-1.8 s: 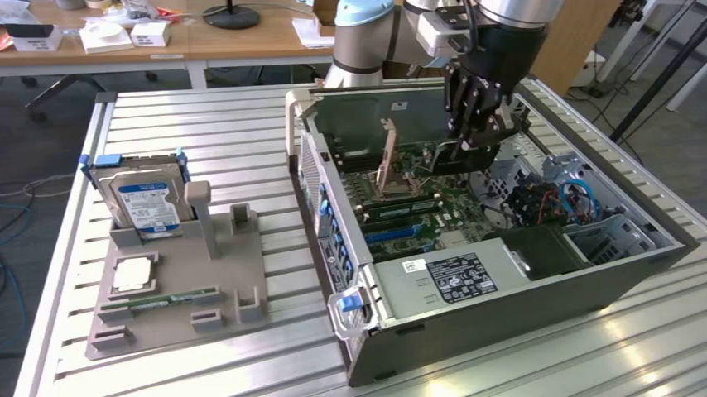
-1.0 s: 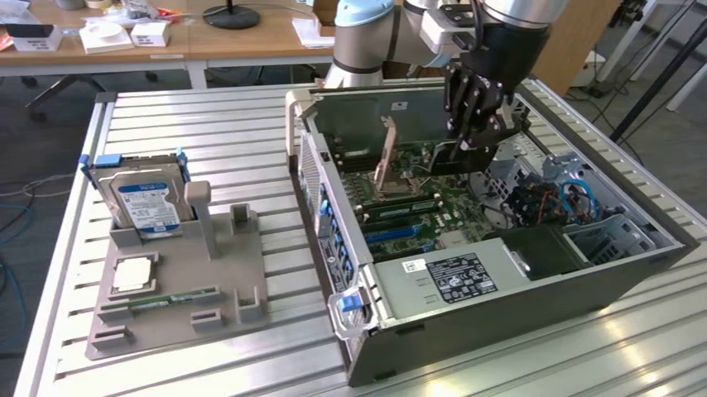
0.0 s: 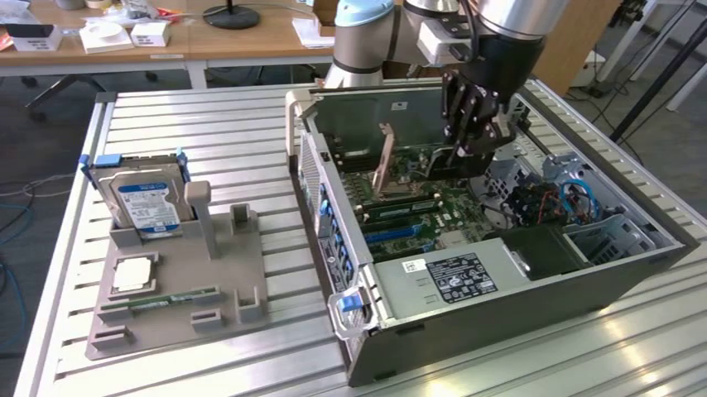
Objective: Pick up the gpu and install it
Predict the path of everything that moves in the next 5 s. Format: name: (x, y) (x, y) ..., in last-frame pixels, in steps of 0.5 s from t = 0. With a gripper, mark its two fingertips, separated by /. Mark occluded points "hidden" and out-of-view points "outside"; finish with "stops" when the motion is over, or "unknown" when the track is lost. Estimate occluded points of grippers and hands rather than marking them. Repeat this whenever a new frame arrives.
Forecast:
gripper: (460, 158)/(465, 166) (459, 160)/(464, 168) (457, 157)/(462, 166) (451, 149)/(456, 158) (449, 149)/(454, 158) (448, 151)/(453, 159) (448, 152)/(453, 160) (447, 154)/(453, 162) stops

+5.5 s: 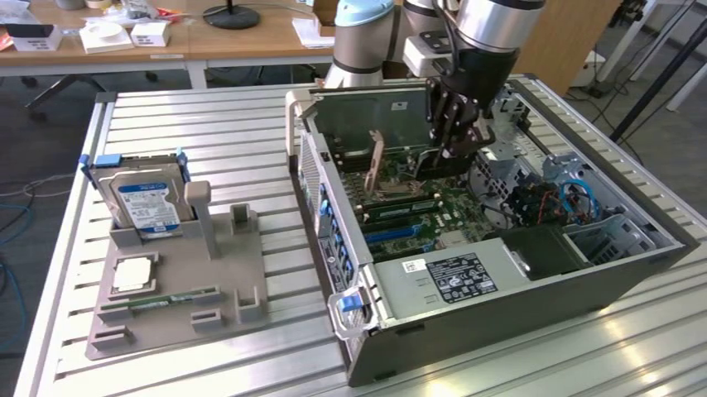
graphics card with metal bracket: (418, 168) (418, 170) (417, 172) (416, 173) (416, 175) (412, 176) (408, 177) (407, 180) (405, 183) stops
gripper: (445, 159)/(450, 167) (446, 161)/(451, 169) (448, 164)/(453, 172) (449, 166)/(454, 174) (449, 166)/(454, 175) (441, 167)/(446, 176) (439, 168)/(444, 176) (438, 171)/(443, 179) (436, 174)/(441, 183) stops

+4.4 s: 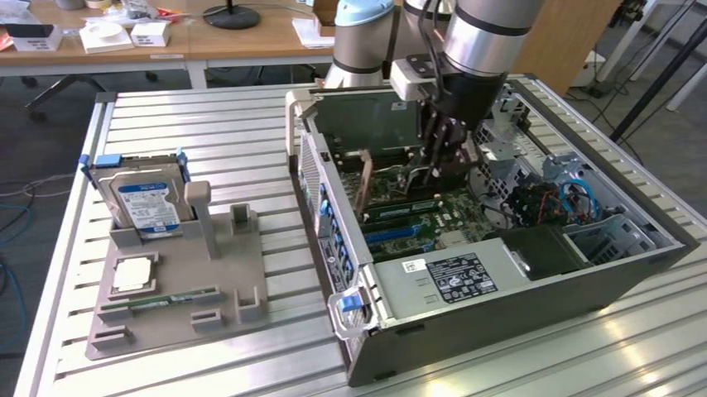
graphics card with metal bracket: (404, 184) (404, 186) (403, 188) (402, 190) (401, 191) (401, 192) (400, 194) stops
gripper: (436, 176)/(441, 185) (435, 179)/(440, 187) (434, 182)/(439, 190) (433, 182)/(437, 190) (432, 183)/(436, 191) (433, 185)/(438, 194) (431, 186)/(436, 195) stops

